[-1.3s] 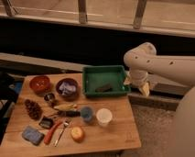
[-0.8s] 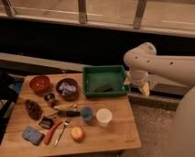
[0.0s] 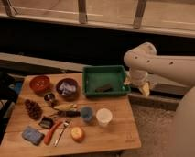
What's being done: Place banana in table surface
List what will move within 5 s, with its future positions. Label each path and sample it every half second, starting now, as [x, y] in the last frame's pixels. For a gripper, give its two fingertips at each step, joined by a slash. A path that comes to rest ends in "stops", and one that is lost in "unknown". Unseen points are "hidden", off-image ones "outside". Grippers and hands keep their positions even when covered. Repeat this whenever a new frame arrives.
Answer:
robot's right gripper: [129, 84]/[149, 96] [129, 84]/[149, 96] [123, 83]/[143, 93] [114, 82]/[134, 90] [105, 82]/[126, 88] [104, 82]/[125, 88] [86, 81]/[106, 85] [73, 83]/[94, 86] [73, 85]/[93, 87] [61, 93]/[82, 93] [58, 97]/[78, 97]

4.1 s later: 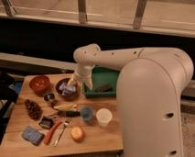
yellow banana peel: [65, 107] [65, 107] [65, 107] [65, 107] [66, 107] [67, 107] [68, 103] [70, 100] [70, 101] [71, 101] [69, 103]
robot's right gripper: [71, 86]/[91, 88] [59, 94]/[80, 94] [59, 98]/[78, 98] [60, 103]/[79, 104] [59, 107]/[77, 107] [65, 107]/[71, 106] [69, 102]/[71, 102] [72, 91]/[73, 91] [72, 87]/[74, 87] [72, 94]/[73, 94] [68, 103]/[74, 103]

